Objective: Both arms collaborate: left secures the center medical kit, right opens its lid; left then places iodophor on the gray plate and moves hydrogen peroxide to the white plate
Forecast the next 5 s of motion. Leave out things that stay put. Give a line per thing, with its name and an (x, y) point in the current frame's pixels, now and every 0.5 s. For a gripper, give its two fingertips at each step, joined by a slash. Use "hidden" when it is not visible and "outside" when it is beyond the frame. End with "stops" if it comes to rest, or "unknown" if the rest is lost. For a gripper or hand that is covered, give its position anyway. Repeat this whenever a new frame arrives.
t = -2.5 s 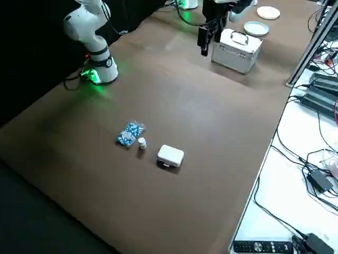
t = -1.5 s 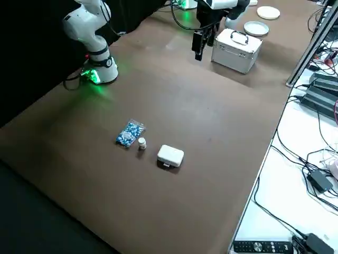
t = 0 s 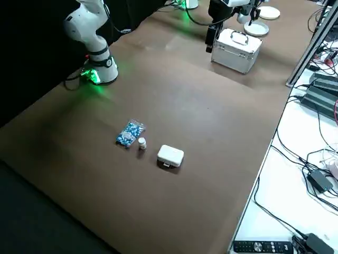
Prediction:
robot's left gripper: (250, 23)/(239, 19) (248, 33)/(235, 29) (245, 37)/(232, 32) (245, 40)/(233, 36) (245, 41)/(233, 37) (245, 41)/(236, 38) (245, 42)/(241, 40) stops
robot's right gripper: (209, 51)/(216, 39) (214, 48)/(221, 36) (221, 46)/(228, 35) (227, 42)/(235, 31) (236, 35)/(243, 25) (239, 35)/(244, 29) (239, 34)/(242, 30) (238, 33)/(241, 29) (237, 33)/(240, 29) (238, 33)/(240, 30) (238, 35)/(241, 32)

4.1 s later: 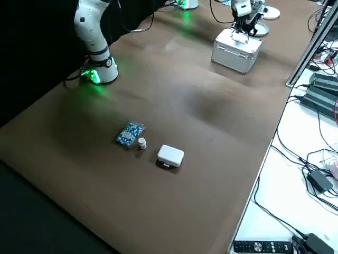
robot's right gripper: (237, 33)/(240, 29) (238, 34)/(240, 31) (238, 35)/(240, 32) (238, 35)/(239, 34) (238, 35)/(239, 34) (237, 34)/(238, 32) (232, 38)/(234, 36) (230, 41)/(231, 40) (229, 43)/(231, 42) (227, 47)/(229, 45) (224, 60)/(229, 53)

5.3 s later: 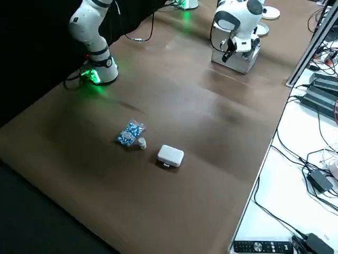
robot's left gripper: (247, 40)/(235, 35) (250, 27)/(239, 20) (248, 23)/(236, 17) (238, 25)/(225, 20) (239, 32)/(227, 28) (234, 38)/(225, 35) (232, 41)/(224, 38) (230, 44)/(222, 41) (229, 45)/(221, 42) stops
robot's right gripper: (224, 61)/(230, 54) (223, 60)/(229, 49) (220, 60)/(226, 47) (223, 64)/(231, 48) (216, 76)/(225, 60) (211, 74)/(220, 59) (208, 59)/(218, 45) (193, 36)/(204, 22) (188, 36)/(199, 24) (188, 43)/(199, 31) (185, 44)/(196, 32)

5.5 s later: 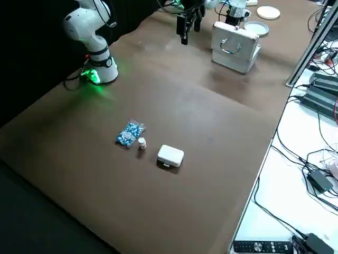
brown iodophor bottle with orange cap: hidden hidden hidden (261, 12) (274, 1) hidden hidden (277, 0) (274, 2) (270, 4) (265, 8)
robot's left gripper: (227, 45)/(223, 44) (233, 43)/(228, 41) (248, 31)/(243, 30) (264, 13)/(258, 12) outside outside outside outside outside outside (269, 2)/(265, 1)
robot's right gripper: (185, 44)/(196, 32) (185, 44)/(196, 32) (184, 43)/(195, 32) (183, 43)/(194, 32) (183, 43)/(194, 32) (184, 43)/(195, 31) (187, 43)/(197, 31) (191, 47)/(200, 34) (192, 39)/(203, 26) (190, 38)/(202, 25) (188, 39)/(200, 28)

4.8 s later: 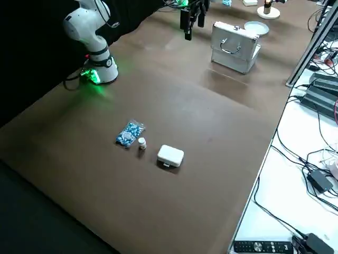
brown iodophor bottle with orange cap: (268, 6) (262, 11) (256, 17) (255, 19) (254, 21) stops
robot's left gripper: outside (266, 5)/(262, 4) (261, 10)/(257, 9) (261, 12)/(257, 11) (260, 14)/(256, 13) (264, 15)/(255, 13) (272, 6)/(260, 5) (271, 3)/(260, 1) (252, 6)/(248, 3) (234, 11)/(235, 5) (233, 12)/(235, 6)
robot's right gripper: (189, 39)/(200, 27) (184, 40)/(196, 29) (182, 42)/(194, 30) (182, 41)/(195, 30) (183, 41)/(195, 30) (184, 41)/(196, 30) (185, 39)/(197, 28) (185, 38)/(197, 26) (188, 37)/(200, 26) stops

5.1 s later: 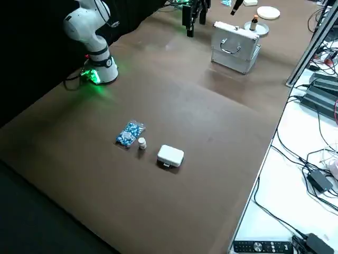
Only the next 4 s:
robot's left gripper: (233, 12)/(236, 6) (238, 15)/(242, 11) (237, 29)/(244, 25) (237, 39)/(243, 35) (238, 41)/(242, 38) stops

